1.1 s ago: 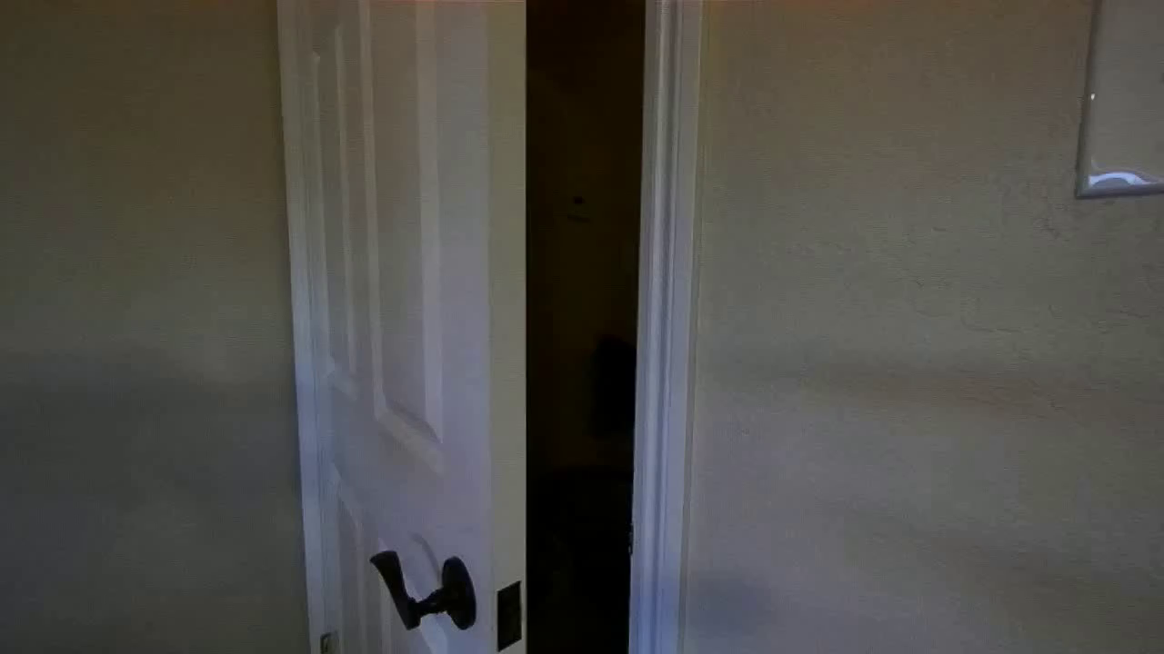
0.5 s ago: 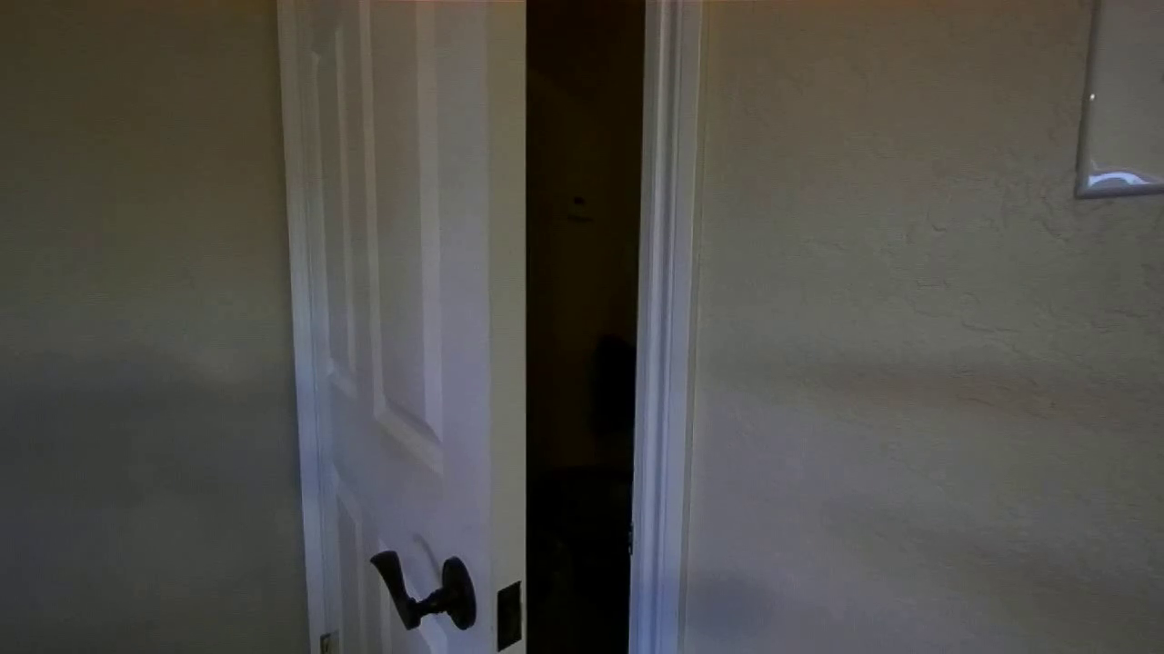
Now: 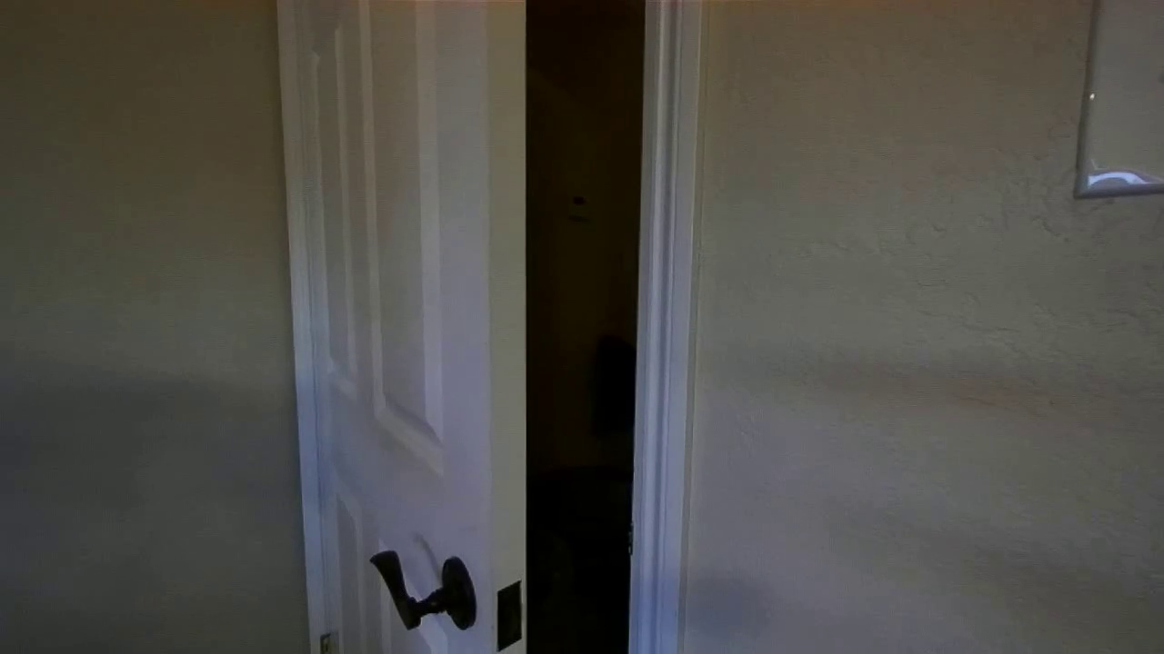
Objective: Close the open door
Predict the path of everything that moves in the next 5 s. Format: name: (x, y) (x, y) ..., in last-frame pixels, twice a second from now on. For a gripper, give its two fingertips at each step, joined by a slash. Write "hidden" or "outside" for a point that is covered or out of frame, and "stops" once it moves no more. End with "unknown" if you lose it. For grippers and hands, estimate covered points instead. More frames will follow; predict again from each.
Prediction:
white panelled door: (420, 323) (420, 323) (420, 323) (420, 323) (420, 323) (420, 323) (420, 323) (431, 323) (445, 323) (460, 323) (469, 323)
black robot gripper: outside (87, 467)/(0, 561) (96, 479)/(0, 575) (225, 527)/(118, 632) (313, 545)/(247, 614) (369, 532)/(328, 575) (421, 515)/(402, 534) (457, 498)/(446, 510) (486, 481)/(478, 492) (511, 464)/(505, 475) (528, 451)/(523, 462)

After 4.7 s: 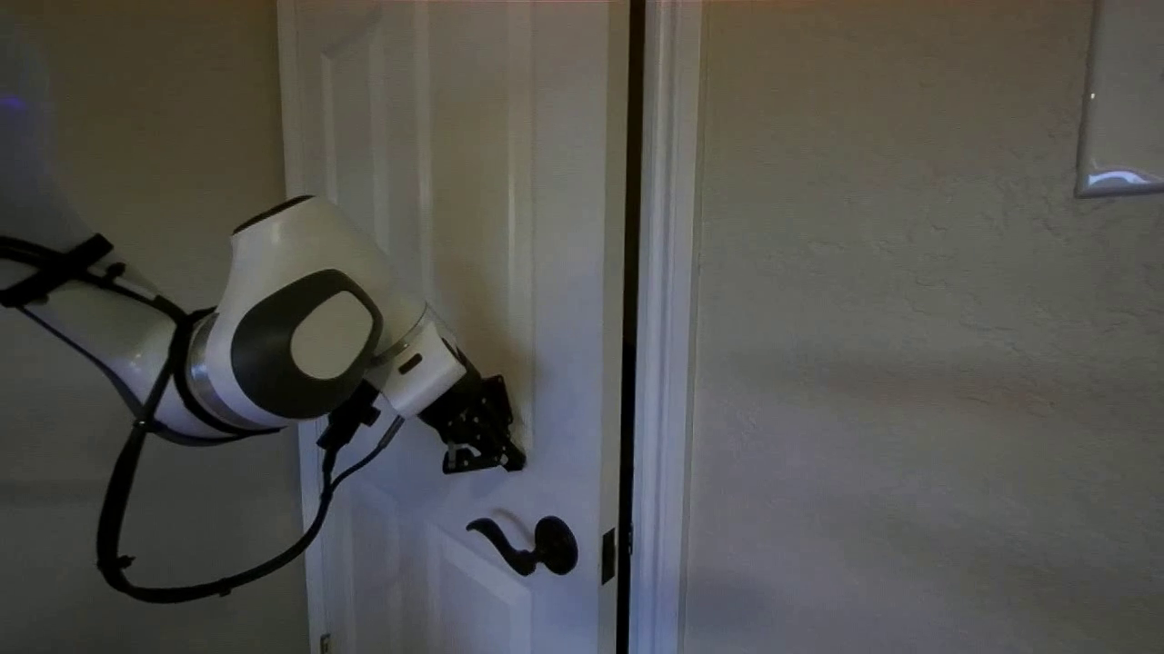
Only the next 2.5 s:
black robot gripper: (520, 458)/(515, 469) (535, 446)/(530, 457) (545, 444)/(539, 453) (539, 443)/(533, 454) (475, 455)/(469, 471) (367, 473)/(340, 516)

